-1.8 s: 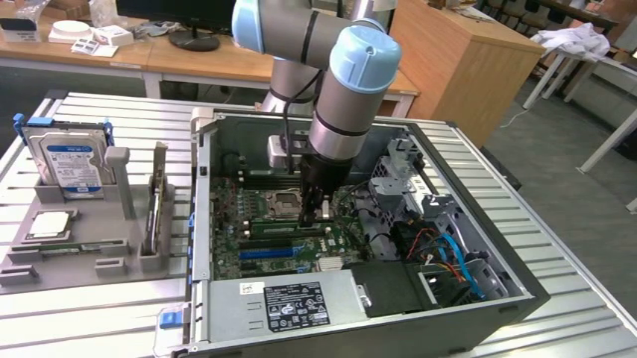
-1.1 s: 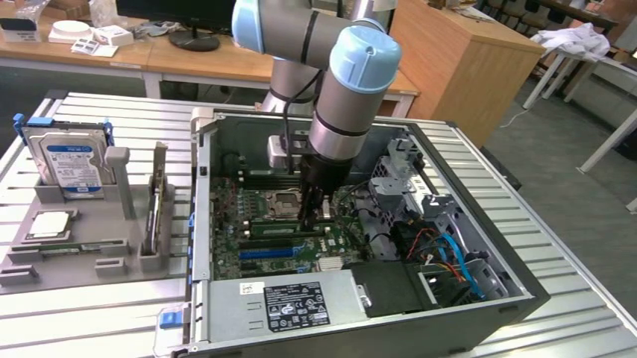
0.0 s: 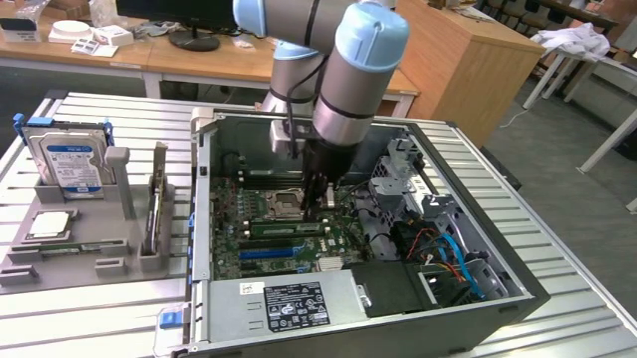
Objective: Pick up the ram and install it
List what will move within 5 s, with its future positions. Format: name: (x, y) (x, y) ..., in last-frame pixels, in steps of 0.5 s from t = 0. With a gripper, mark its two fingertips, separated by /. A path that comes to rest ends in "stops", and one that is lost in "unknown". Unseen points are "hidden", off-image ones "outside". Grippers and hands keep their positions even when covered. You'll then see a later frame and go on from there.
black robot gripper: (309, 221)/(309, 216) (311, 211)/(311, 206) (314, 202)/(313, 197) (317, 194)/(316, 189) (319, 187)/(318, 182) (322, 182)/(321, 177) (322, 180)/(321, 175) stops

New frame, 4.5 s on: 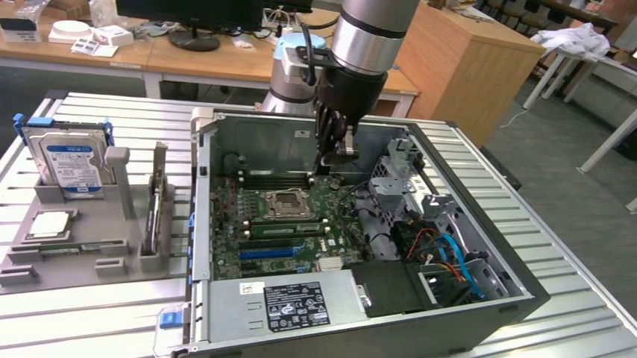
black robot gripper: (321, 175)/(321, 173) (321, 175)/(321, 173) (321, 175)/(321, 173) (321, 175)/(321, 173) (325, 175)/(325, 173) (329, 175)/(329, 173) (333, 175)/(333, 173) (337, 175)/(337, 173) stops

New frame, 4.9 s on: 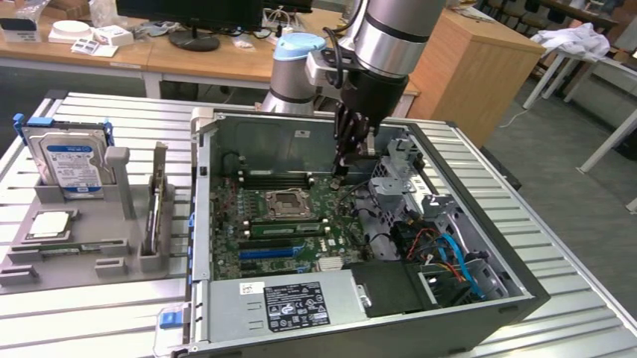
black robot gripper: (340, 175)/(340, 173) (339, 178)/(339, 176) (338, 181)/(338, 179) (337, 184)/(337, 182) (336, 187)/(336, 185) (334, 191)/(334, 189) (334, 194)/(334, 192) stops

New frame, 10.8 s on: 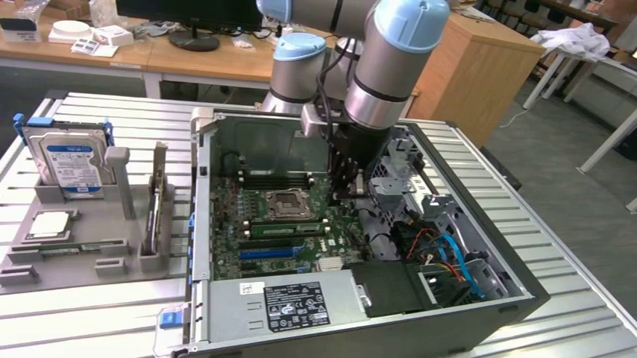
black robot gripper: (332, 206)/(332, 204) (332, 209)/(332, 207) (331, 211)/(331, 209) (331, 212)/(331, 210) (330, 214)/(330, 212) (329, 216)/(329, 214) (328, 218)/(328, 216) stops

